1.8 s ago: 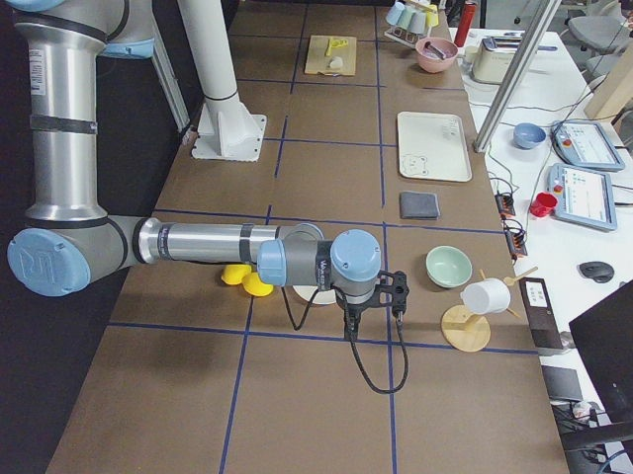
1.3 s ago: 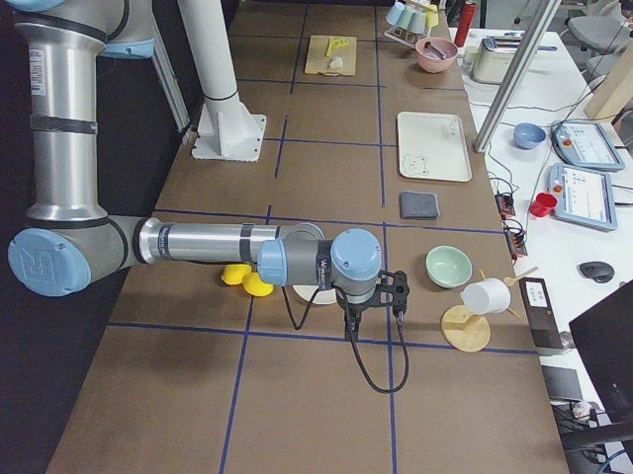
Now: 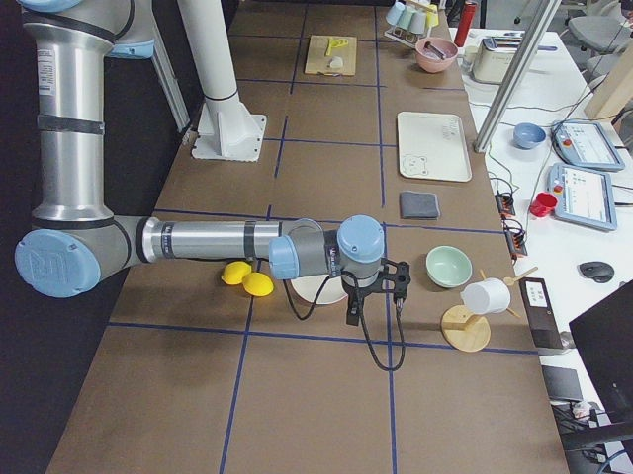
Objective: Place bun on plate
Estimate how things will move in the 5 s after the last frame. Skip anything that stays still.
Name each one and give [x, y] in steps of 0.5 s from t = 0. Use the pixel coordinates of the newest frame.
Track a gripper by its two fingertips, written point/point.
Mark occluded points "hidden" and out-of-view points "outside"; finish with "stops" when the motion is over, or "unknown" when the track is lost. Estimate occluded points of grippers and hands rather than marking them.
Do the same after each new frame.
round cream plate: [322, 276] [322, 276] [322, 276] [322, 276] [322, 276] [324, 272] [332, 248] [363, 196] [352, 172] [342, 147] [336, 135]
robot's right gripper: [360, 284]/[355, 317] [341, 278]/[339, 309] [325, 281]/[325, 309] [321, 290]/[320, 318] [319, 294]/[318, 317] [319, 303]/[319, 305] [328, 278]/[328, 279] [361, 225]/[361, 226] [364, 168]/[363, 169] [337, 149]/[337, 150] [328, 153]/[328, 154]

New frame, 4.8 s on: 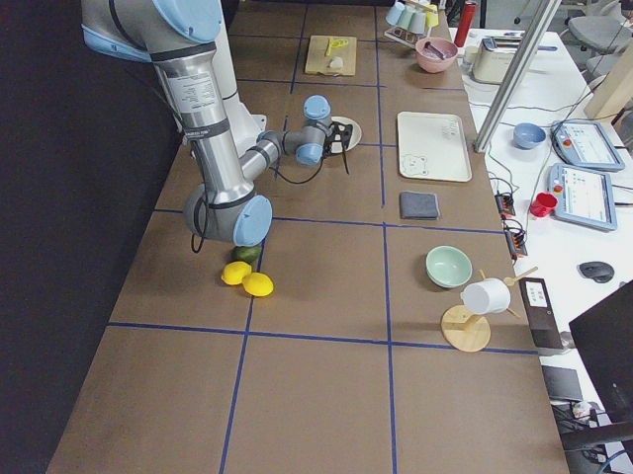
robot's left gripper: outside outside outside [360, 2]/[360, 10] [352, 24]/[353, 32] [340, 51]/[342, 60] [336, 60]/[338, 69] [331, 56]/[333, 65] [330, 58]/[331, 66] [331, 60]/[332, 68] [332, 63]/[332, 67]
robot's right gripper: [330, 151]/[329, 152] [329, 153]/[328, 154] [334, 144]/[329, 159] [341, 140]/[336, 160] [352, 150]/[353, 169] [363, 160]/[364, 180] [364, 166]/[365, 187] [365, 170]/[365, 191] [366, 175]/[366, 197] [366, 183]/[367, 205] [366, 192]/[367, 216]

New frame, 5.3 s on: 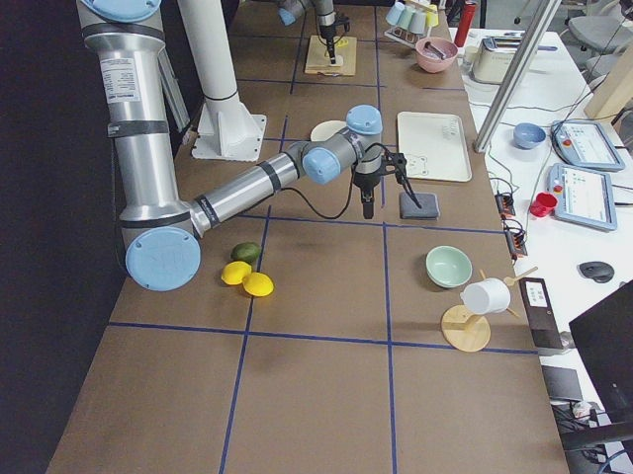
small white bun: [335, 61] [343, 63] [351, 66] [349, 87] [343, 113] [340, 124] [338, 134] stops
robot's left gripper: [332, 63]/[332, 65] [335, 57]/[336, 59] [348, 64]/[349, 68] [344, 85]/[344, 89] [339, 114]/[339, 117] [336, 130]/[336, 134] [335, 135]/[335, 139] [334, 135]/[334, 140] [333, 131]/[333, 142] [341, 120]/[341, 132] [359, 80]/[357, 94]
robot's right gripper: [367, 194]/[368, 217] [367, 202]/[368, 227] [365, 226]/[366, 254] [356, 272]/[359, 305] [349, 293]/[351, 329] [348, 295]/[349, 331] [348, 294]/[350, 330] [348, 294]/[350, 330] [347, 294]/[349, 330] [347, 294]/[349, 330] [350, 289]/[354, 324]

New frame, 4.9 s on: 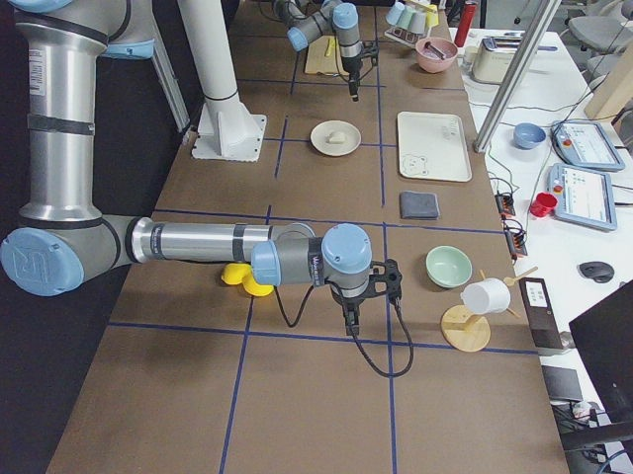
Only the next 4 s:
robot's left gripper: [356, 90]/[355, 103] [368, 48]/[365, 60] [370, 9]/[367, 18] outside outside stops

